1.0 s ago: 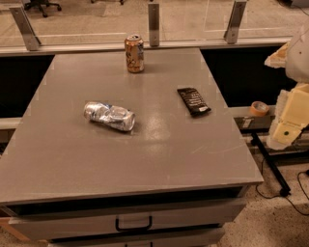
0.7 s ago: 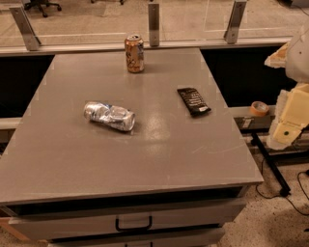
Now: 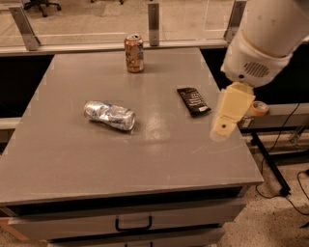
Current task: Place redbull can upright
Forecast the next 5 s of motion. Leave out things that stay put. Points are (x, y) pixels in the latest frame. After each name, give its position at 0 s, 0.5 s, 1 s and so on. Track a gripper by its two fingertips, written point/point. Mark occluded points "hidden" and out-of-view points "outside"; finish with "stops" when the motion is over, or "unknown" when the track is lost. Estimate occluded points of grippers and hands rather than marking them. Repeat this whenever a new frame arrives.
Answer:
silver Red Bull can: (110, 116) (110, 116) (110, 116) (110, 116) (110, 116) (110, 116) (110, 116) (110, 116) (107, 113) (103, 102) (97, 96)
robot gripper: (218, 137)/(224, 68) (171, 134)/(187, 67) (143, 128)/(161, 66) (125, 122)/(151, 68) (104, 112)/(140, 70) (87, 120)/(123, 77) (78, 129)/(112, 84) (89, 126)/(104, 96) (91, 122)/(95, 104) (87, 110)/(91, 94) (80, 103)/(87, 87)

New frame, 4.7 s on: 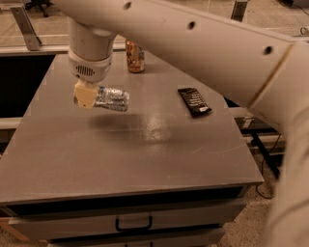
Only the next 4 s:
silver Red Bull can: (102, 98) (95, 95) (100, 90) (116, 87) (129, 90) (134, 93) (135, 94) (139, 98) (140, 97)
robot gripper: (85, 107)/(90, 91) (78, 102)/(85, 86) (86, 94)/(94, 78) (105, 88)/(113, 72) (120, 89)/(129, 75) (127, 92)/(137, 78) (128, 95)/(139, 79) (134, 105)/(149, 79) (147, 124)/(169, 74)

